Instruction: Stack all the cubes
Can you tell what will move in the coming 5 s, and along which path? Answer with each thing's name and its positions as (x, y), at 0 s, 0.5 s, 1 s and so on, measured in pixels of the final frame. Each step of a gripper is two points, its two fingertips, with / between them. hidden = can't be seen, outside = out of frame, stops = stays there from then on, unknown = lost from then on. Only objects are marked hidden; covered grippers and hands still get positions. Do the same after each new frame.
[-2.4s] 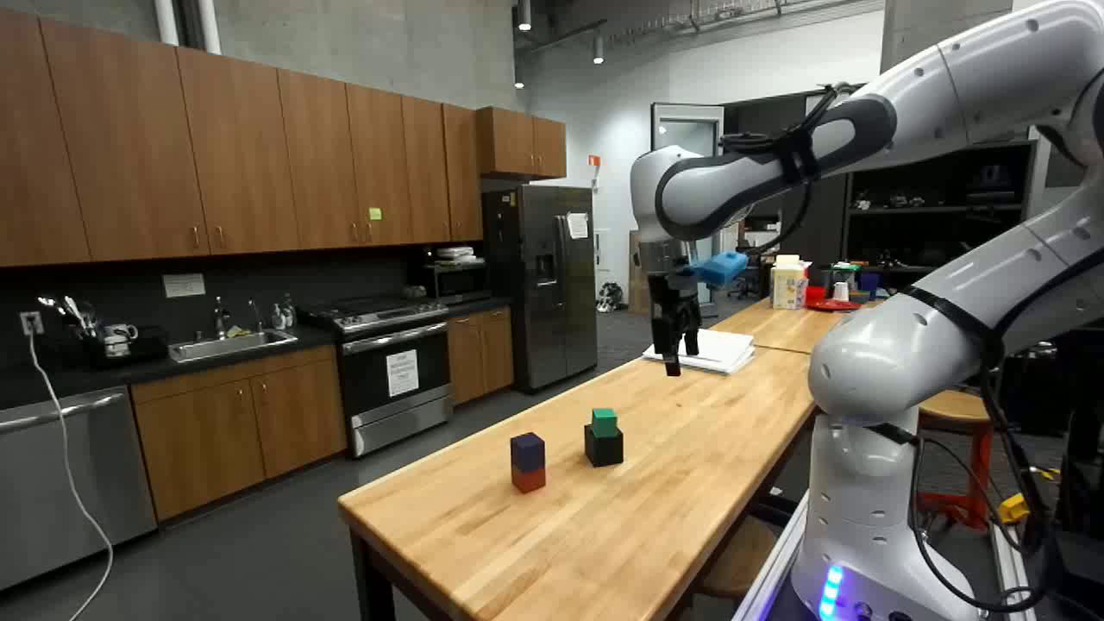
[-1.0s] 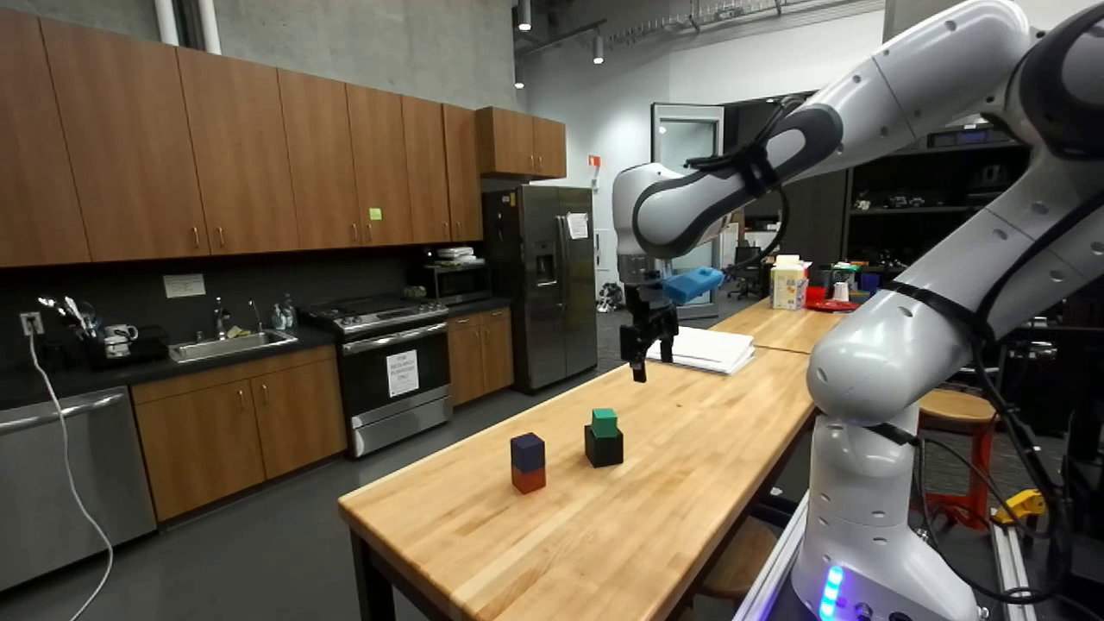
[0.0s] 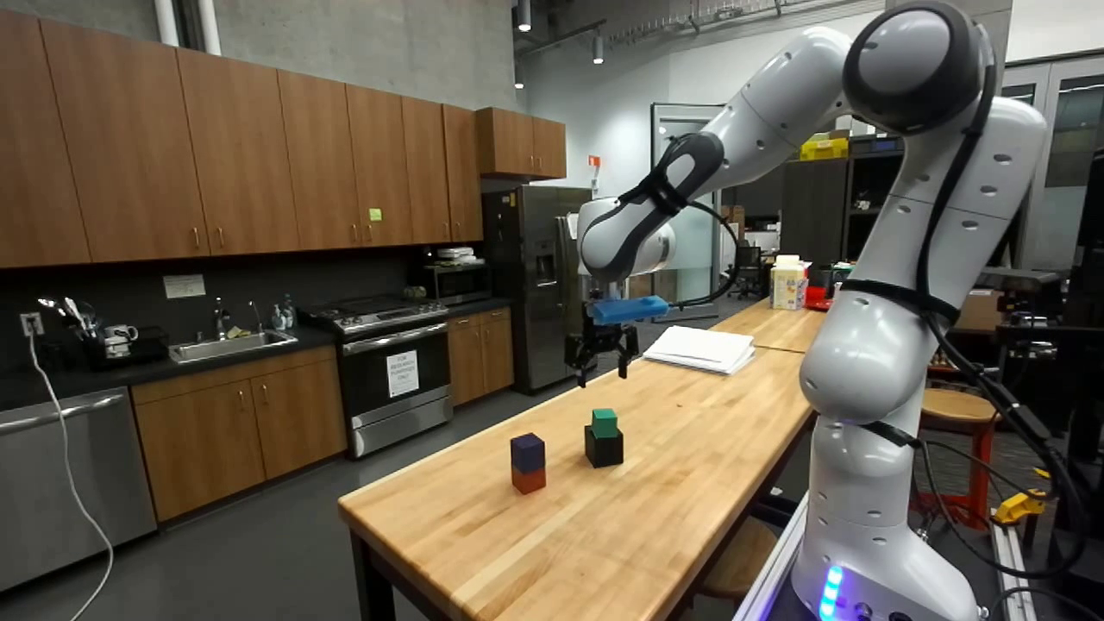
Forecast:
green cube: (604, 423) (604, 423) (604, 423) (604, 423) (604, 423) (601, 424) (589, 420) (571, 398) (552, 375) (537, 366) (532, 369)
gripper: (621, 379)/(584, 387) (615, 385)/(577, 391) (618, 395)/(581, 400) (620, 404)/(583, 410) (616, 415)/(582, 421) (610, 423)/(591, 427) (602, 425)/(581, 427) (581, 403)/(557, 400) (562, 385)/(538, 376) (545, 378)/(523, 366) (539, 381)/(519, 368)

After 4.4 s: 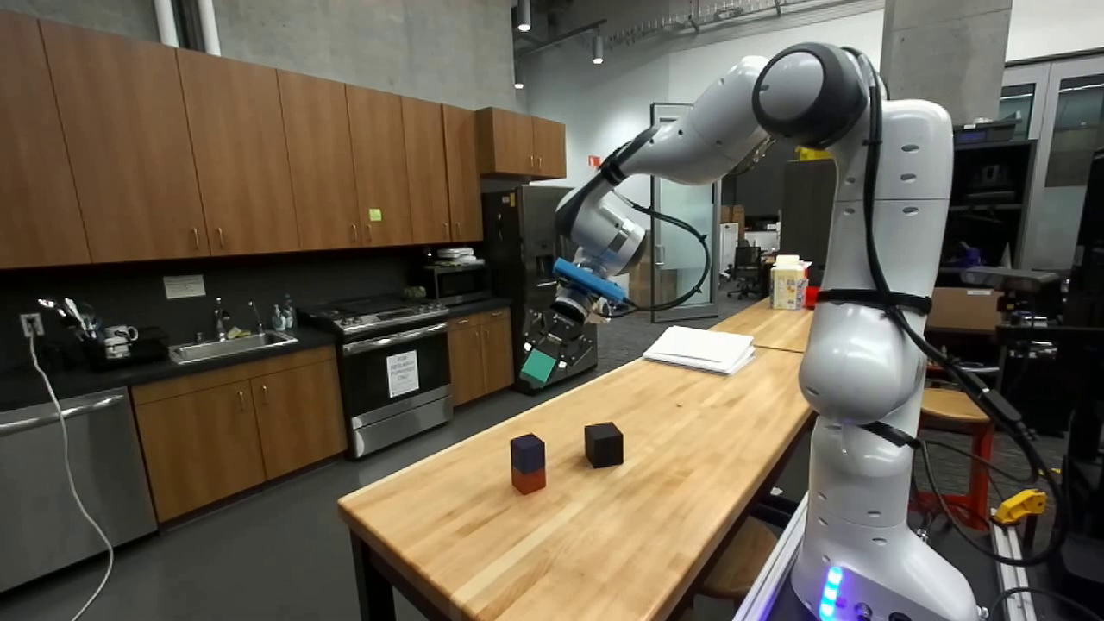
green cube: (538, 366) (533, 368) (531, 377) (529, 388) (524, 394) (519, 400) (521, 408) (525, 418) stops
gripper: (547, 379)/(525, 367) (539, 378)/(519, 366) (538, 390)/(519, 378) (538, 399)/(520, 388) (530, 405)/(514, 393) (526, 410)/(512, 398) (527, 419)/(513, 407) (529, 428)/(516, 416) stops

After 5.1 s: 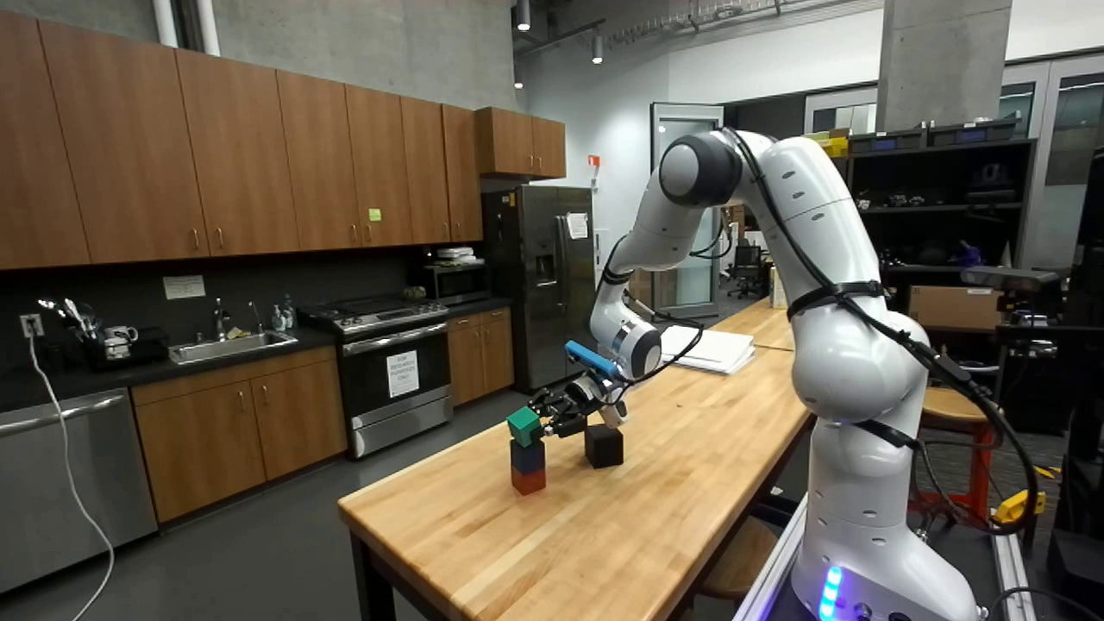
gripper: (530, 436)/(517, 424) (530, 436)/(517, 424) (538, 439)/(516, 418) (540, 435)/(515, 409) (541, 416)/(515, 387) (558, 406)/(527, 377) (596, 407)/(556, 384) (629, 403)/(586, 395) (633, 401)/(597, 407) (625, 402)/(592, 413) (624, 417)/(589, 426)

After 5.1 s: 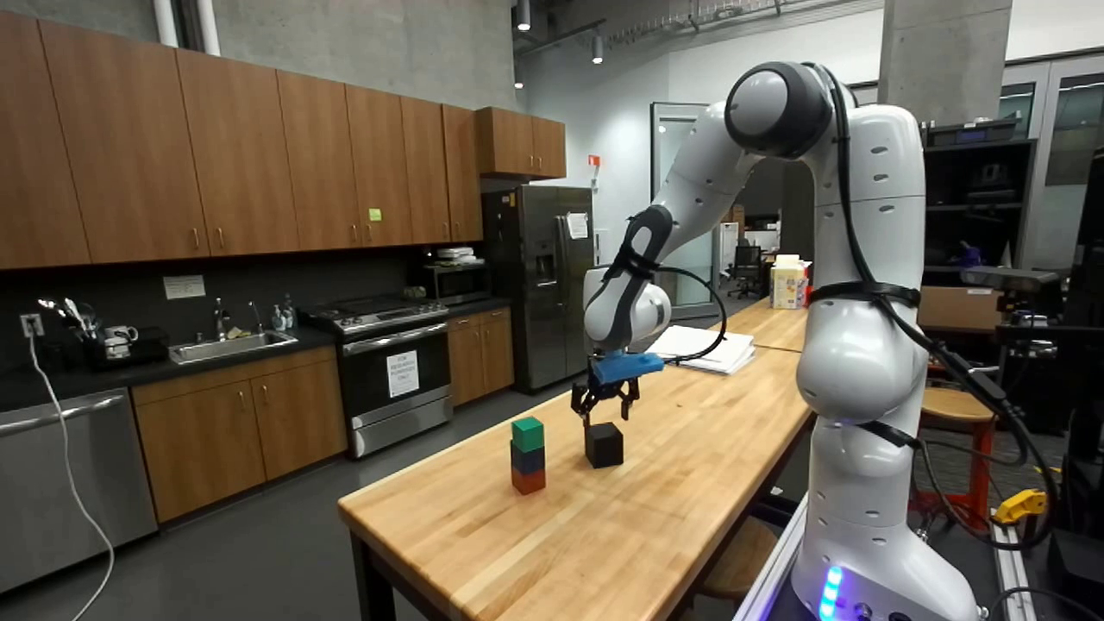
black cube: (604, 445) (604, 445) (604, 445) (599, 434) (594, 419) (588, 403) (580, 389) (571, 376) (557, 369) (543, 380) (531, 393)
gripper: (624, 419)/(589, 427) (620, 432)/(584, 440) (618, 438)/(591, 445) (611, 438)/(584, 446) (611, 417)/(585, 427) (600, 396)/(574, 407) (600, 372)/(576, 384) (588, 356)/(565, 368) (567, 360)/(542, 371) (552, 370)/(527, 380) (543, 382)/(517, 392)

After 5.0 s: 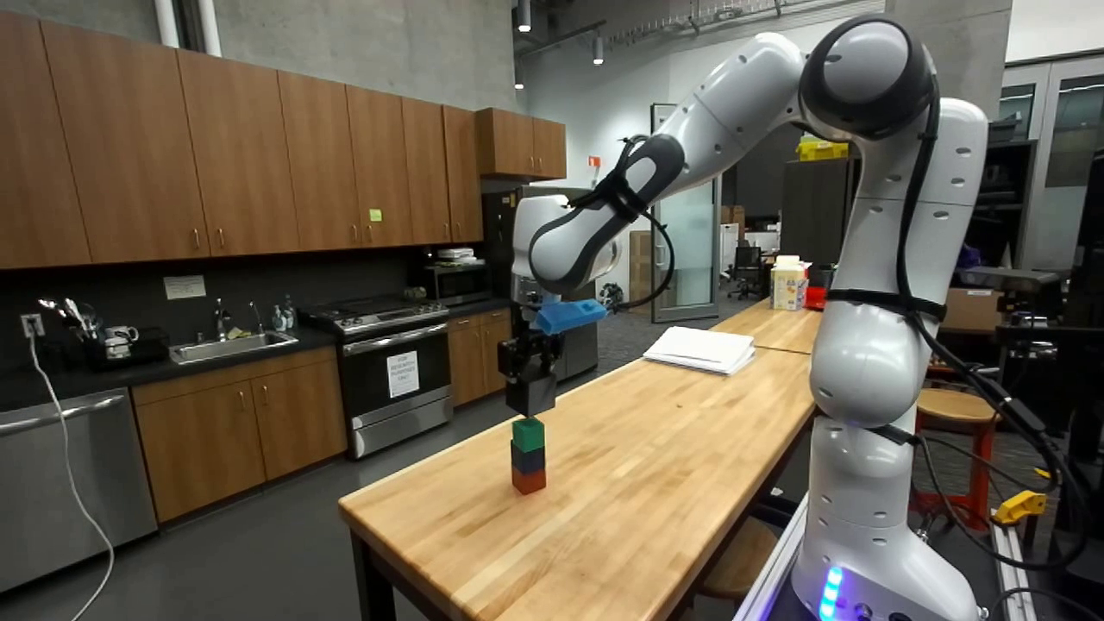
gripper: (543, 382)/(517, 392) (540, 392)/(513, 402) (539, 396)/(512, 406) (538, 397)/(511, 407) (539, 395)/(509, 405) (538, 389)/(503, 401) (536, 385)/(499, 396) (536, 380)/(500, 391) (540, 368)/(503, 380) (548, 355)/(514, 369) (575, 344)/(545, 359)

